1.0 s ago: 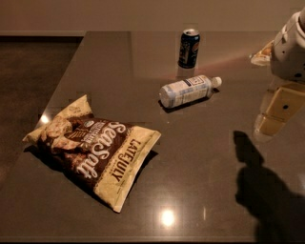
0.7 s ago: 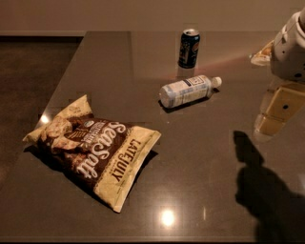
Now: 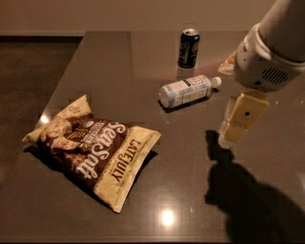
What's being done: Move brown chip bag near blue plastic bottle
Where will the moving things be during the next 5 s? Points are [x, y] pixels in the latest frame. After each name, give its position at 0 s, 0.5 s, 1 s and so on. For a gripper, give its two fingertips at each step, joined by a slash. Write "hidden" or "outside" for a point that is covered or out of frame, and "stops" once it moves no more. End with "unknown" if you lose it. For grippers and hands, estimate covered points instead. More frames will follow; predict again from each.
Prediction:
brown chip bag: [95, 149] [95, 149] [95, 149] [95, 149] [95, 149] [95, 150] [105, 146] [128, 142] [149, 134] [162, 123] [169, 118]
robot gripper: [225, 145]/[220, 70] [190, 156]/[188, 82] [160, 172]/[163, 98] [133, 190]/[140, 117] [119, 183]/[124, 145] [121, 173]/[124, 157] [135, 168]/[137, 159] [160, 159]/[161, 151] [181, 146]/[182, 138] [193, 134]/[194, 126] [201, 128]/[202, 120]

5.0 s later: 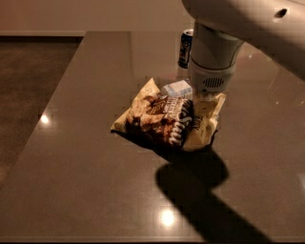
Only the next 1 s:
brown chip bag: [169, 118] [175, 120] [176, 122]
robot gripper: [201, 128]/[202, 120] [210, 136]/[208, 102] [209, 142]/[206, 84]

